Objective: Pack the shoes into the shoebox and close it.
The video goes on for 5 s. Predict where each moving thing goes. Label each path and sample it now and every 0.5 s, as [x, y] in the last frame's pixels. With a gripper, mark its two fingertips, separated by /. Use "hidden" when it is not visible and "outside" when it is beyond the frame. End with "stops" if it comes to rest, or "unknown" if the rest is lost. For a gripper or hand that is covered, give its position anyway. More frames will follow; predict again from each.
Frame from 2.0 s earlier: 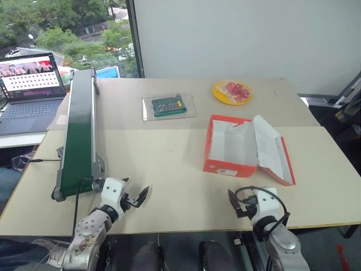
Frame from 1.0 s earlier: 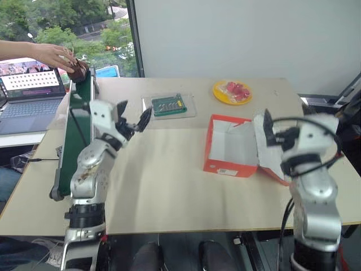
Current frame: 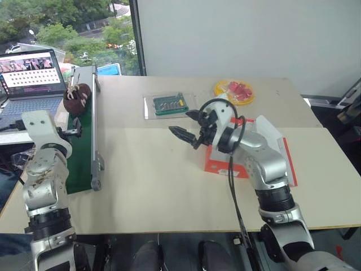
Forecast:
brown shoe with white laces: [77, 99] [74, 117] [75, 130] [100, 79] [183, 63] [204, 74] [224, 69] [249, 63] [246, 113] [249, 147] [249, 151]
red shoebox with hinged lid: [247, 148] [247, 148] [247, 148] [247, 148] [247, 148] [247, 148] [247, 148] [247, 148] [251, 148] [255, 148] [255, 148]
left gripper: [47, 120]/[77, 118] [56, 131]/[82, 130] [64, 131]/[81, 131] [90, 79]/[105, 80] [177, 67]/[186, 67] [196, 75]/[205, 77] [168, 75]/[182, 77] [133, 75]/[154, 77] [140, 87]/[161, 91] [142, 95]/[163, 99] [136, 95]/[157, 97]
right gripper: [169, 128]/[186, 113] [169, 128]/[185, 115] [174, 126]/[191, 113] [175, 102]/[193, 95] [209, 41]/[213, 66] [205, 56]/[208, 76] [230, 58]/[228, 68] [257, 56]/[255, 63] [253, 104]/[252, 110] [253, 137]/[252, 142] [236, 124]/[241, 126]

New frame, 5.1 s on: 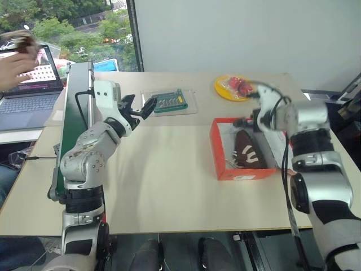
brown shoe with white laces: [26, 47] [76, 72] [76, 87] [72, 104] [74, 116] [94, 97] [123, 77] [166, 71] [194, 70] [202, 69] [202, 69]
left gripper: [135, 95]/[156, 97] [90, 117]/[118, 117] [50, 127]/[80, 125] [45, 118]/[73, 117] [61, 112]/[81, 111] [83, 95]/[99, 96] [114, 78]/[127, 80] [160, 73]/[170, 75] [189, 72]/[197, 73] [197, 71]/[205, 73] [194, 67]/[206, 69]
right gripper: [233, 122]/[239, 123] [182, 112]/[198, 101] [152, 137]/[165, 122] [154, 142]/[166, 125] [156, 136]/[169, 121] [157, 115]/[170, 107] [163, 83]/[175, 86] [188, 56]/[193, 67] [204, 47]/[207, 61] [205, 42]/[207, 61] [206, 51]/[206, 58]

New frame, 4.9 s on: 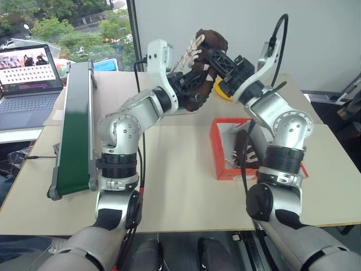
brown shoe with white laces: [249, 151] [249, 151] [249, 151] [249, 152] [250, 153] [251, 154] [254, 155] [255, 155] [256, 155] [254, 155] [255, 152]
brown shoe with white laces: [203, 69] [208, 75] [243, 109] [239, 138] [236, 147] [235, 152] stops
left gripper: [198, 71]/[207, 73] [177, 61]/[197, 64] [152, 89]/[171, 97] [156, 100]/[175, 111] [161, 104]/[179, 115] [164, 106]/[183, 118] [166, 110]/[184, 123] [175, 120]/[188, 136] [186, 127]/[195, 146] [191, 128]/[199, 148] [190, 125]/[197, 146]
right gripper: [208, 51]/[208, 59] [209, 57]/[209, 64] [237, 94]/[238, 99] [235, 123]/[236, 128] [232, 134]/[234, 138] [229, 138]/[233, 144] [229, 125]/[234, 128] [234, 118]/[239, 118] [252, 154]/[256, 156] [269, 185]/[271, 188] [288, 166]/[290, 168]

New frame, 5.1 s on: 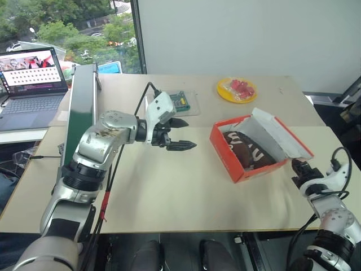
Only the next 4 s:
brown shoe with white laces: [256, 151] [254, 148] [253, 147] [252, 147] [244, 141] [232, 148] hidden hidden hidden
brown shoe with white laces: [238, 151] [235, 147] [236, 147] [235, 147] [225, 142] [214, 147] hidden hidden hidden
red shoebox with hinged lid: [258, 145] [251, 142] [252, 142] [252, 141] [248, 129] [231, 135] [226, 145] [231, 146] [234, 147]
left gripper: [189, 125]/[197, 145] [187, 124]/[195, 144] [184, 123]/[192, 144] [182, 123]/[191, 143] [183, 121]/[192, 141] [183, 120]/[191, 140] [180, 119]/[190, 140] [173, 119]/[185, 137] [171, 120]/[184, 135]
right gripper: [292, 160]/[294, 161] [287, 151]/[290, 152] [282, 153]/[285, 152] [280, 151]/[284, 149] [273, 138]/[277, 135] [256, 138]/[260, 136] [225, 113]/[229, 113] [220, 123]/[229, 120] [240, 113]/[258, 105]

